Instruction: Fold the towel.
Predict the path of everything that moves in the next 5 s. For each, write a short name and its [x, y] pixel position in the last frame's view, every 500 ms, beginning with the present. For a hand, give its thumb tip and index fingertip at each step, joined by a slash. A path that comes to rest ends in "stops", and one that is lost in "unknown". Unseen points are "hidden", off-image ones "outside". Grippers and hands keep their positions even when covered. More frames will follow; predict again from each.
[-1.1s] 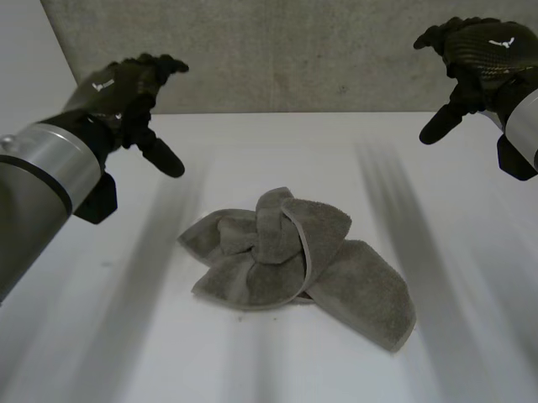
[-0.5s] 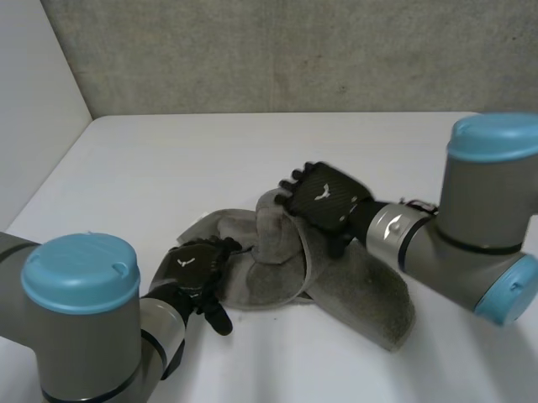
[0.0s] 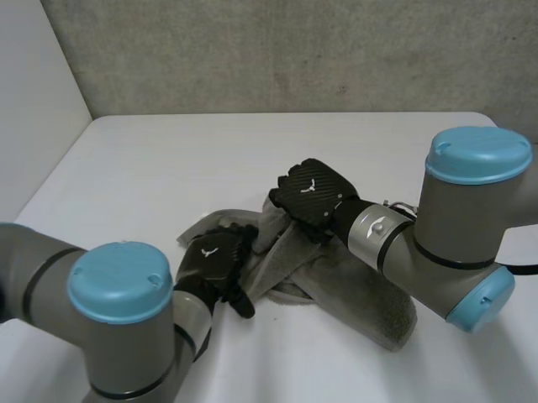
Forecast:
gray towel: [307, 266] [307, 264] [257, 298] [244, 249] [246, 124] [251, 217] [251, 221] [251, 220] [249, 241] [239, 267] [238, 260]
left hand: [249, 313]/[255, 232] [254, 269]/[263, 229] [212, 290]/[223, 254] [224, 198]/[236, 161] [227, 132]/[243, 94] [220, 274]/[238, 225] [213, 288]/[228, 236] [226, 274]/[234, 246] [195, 255]/[204, 240] [180, 296]/[189, 281] [178, 298]/[187, 282]
right hand: [308, 237]/[275, 203] [321, 233]/[300, 203] [325, 230]/[282, 175] [296, 174]/[280, 147] [337, 136]/[324, 101] [322, 258]/[304, 228] [318, 258]/[304, 227] [315, 255]/[304, 223] [333, 307]/[289, 252] [289, 262]/[240, 215] [275, 216]/[248, 185]

